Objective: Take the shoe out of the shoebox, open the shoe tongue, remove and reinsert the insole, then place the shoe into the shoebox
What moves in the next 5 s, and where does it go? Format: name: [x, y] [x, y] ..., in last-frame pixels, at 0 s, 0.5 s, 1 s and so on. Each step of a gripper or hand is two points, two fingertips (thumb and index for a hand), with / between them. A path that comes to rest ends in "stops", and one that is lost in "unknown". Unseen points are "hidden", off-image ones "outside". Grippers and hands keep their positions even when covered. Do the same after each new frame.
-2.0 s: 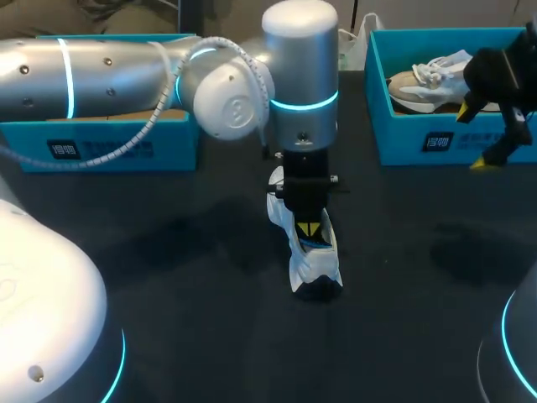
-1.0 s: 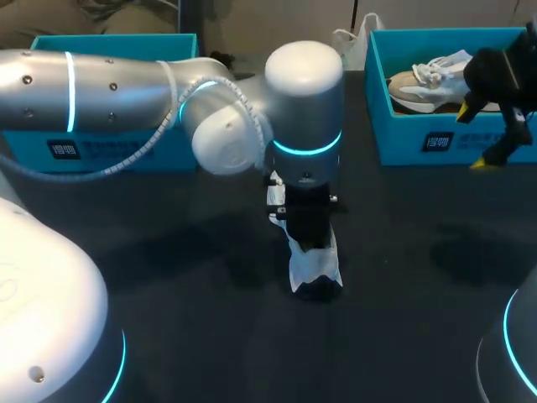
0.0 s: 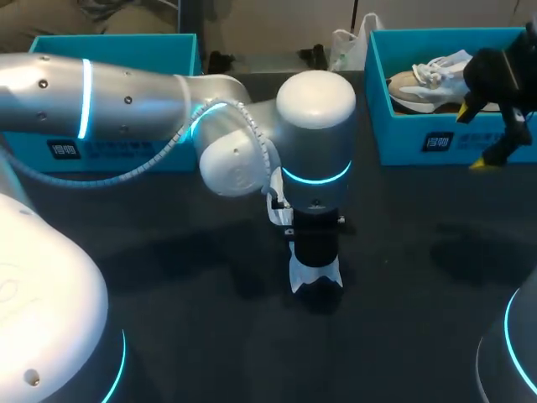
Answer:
robot's left gripper: [314, 261]/[313, 261] [318, 248]/[317, 248] [315, 266]/[315, 266] [314, 253]/[313, 253] [310, 250]/[309, 251] [305, 231]/[304, 231] [307, 215]/[299, 216] [320, 213]/[280, 219] [322, 205]/[278, 209] [320, 191]/[276, 190] [319, 168]/[275, 167]

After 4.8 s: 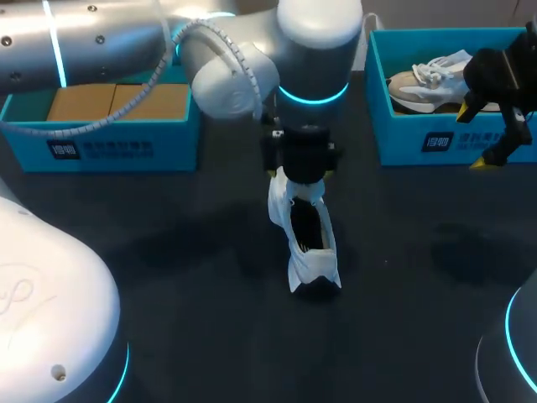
robot's left gripper: [320, 173]/[276, 173] [315, 166]/[281, 165] [306, 177]/[290, 176] [304, 189]/[295, 189] [302, 196]/[294, 196] [306, 194]/[295, 193] [307, 198]/[297, 198] [301, 208]/[298, 208] [302, 214]/[299, 214] [305, 207]/[300, 208] [308, 218]/[300, 219]

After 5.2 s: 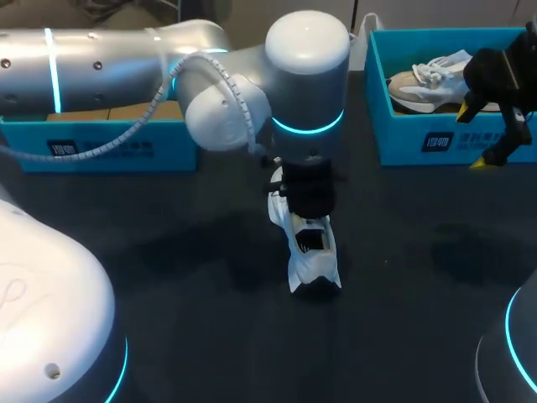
white sneaker with black logo: [305, 230] [305, 230] [305, 230] [305, 230] [305, 230] [305, 230] [305, 230] [304, 226] [303, 212] [297, 167] [282, 136]
robot's left gripper: [307, 212]/[299, 214] [305, 196]/[288, 207] [313, 186]/[281, 213] [307, 192]/[294, 229] [306, 227]/[309, 269] [314, 244]/[318, 285] [316, 264]/[319, 297] [315, 284]/[317, 294] [315, 268]/[316, 275] [304, 217]/[304, 223] [273, 188]/[270, 194]

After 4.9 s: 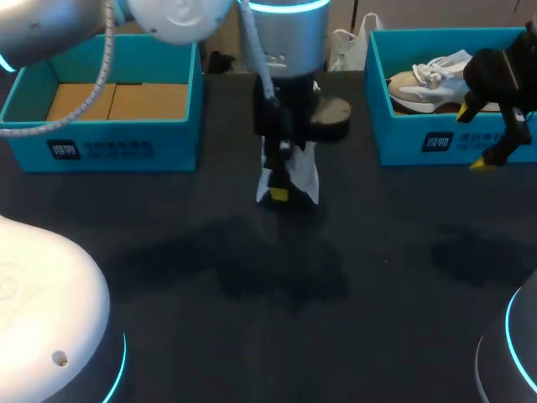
white sneaker with black logo: [289, 139] [253, 121] [202, 104] [146, 89] [94, 85] [69, 87] [64, 84] [44, 69] [32, 50] [31, 40] [36, 38]
robot's left gripper: [281, 191]/[279, 197] [237, 168]/[234, 174] [176, 155]/[171, 160] [113, 131]/[108, 136] [67, 130]/[63, 136] [53, 130]/[49, 135] [53, 130]/[49, 135] [21, 112]/[16, 117] [7, 89]/[3, 93] [13, 77]/[9, 81] [12, 69]/[9, 73]

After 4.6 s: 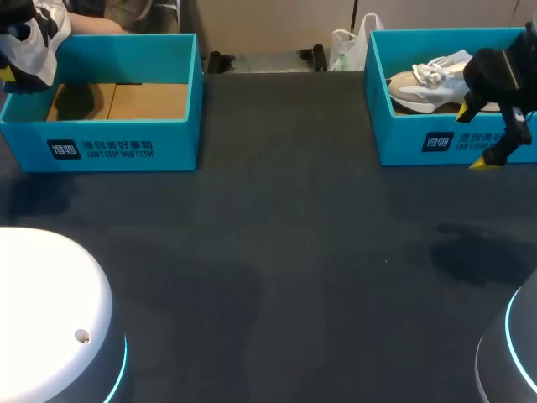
white sneaker with black logo: [32, 39] [37, 38] [43, 37] [49, 45] [56, 55] [65, 60] [77, 60] [84, 60] [93, 81] [99, 95] [101, 106]
human hand on the left: outside outside outside outside outside [16, 16]/[15, 24] [26, 13]/[25, 23] [39, 13]/[37, 25] outside outside outside
human hand on the right: outside outside outside outside outside [39, 7]/[29, 13] [39, 10]/[32, 17] [44, 3]/[39, 17] [44, 2]/[35, 9] stops
robot's left gripper: [13, 74]/[9, 78] [12, 68]/[9, 73] [1, 67]/outside outside outside outside [2, 56]/outside [15, 63]/[7, 61] [28, 81]/[21, 79] [37, 97]/[30, 96] [39, 114]/[33, 113]

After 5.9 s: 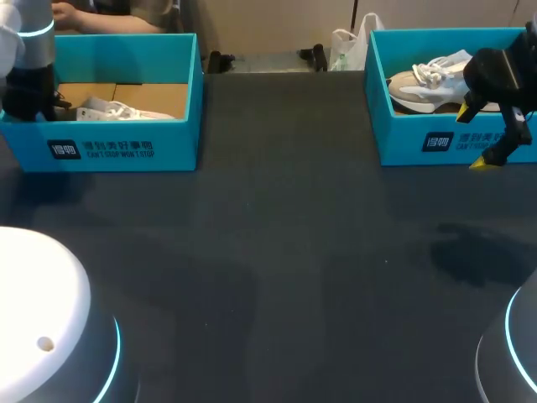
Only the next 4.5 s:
human hand on the right: [50, 6]/[40, 11] [46, 7]/[33, 11] [41, 8]/[27, 12] [40, 8]/[23, 12] [39, 8]/[23, 13] [39, 9]/[22, 13] [37, 5]/[21, 11] stops
robot's left gripper: [46, 134]/[37, 132] [62, 127]/[27, 119] [48, 97]/[9, 92] [31, 68]/outside [25, 62]/outside stops
robot's right gripper: [475, 168]/[462, 126] [475, 168]/[462, 126] [475, 168]/[462, 126] [475, 168]/[462, 126] [475, 168]/[462, 126] [475, 147]/[473, 107] [484, 97]/[503, 67] [480, 68]/[508, 44] [479, 68]/[508, 43] [480, 51]/[520, 39]

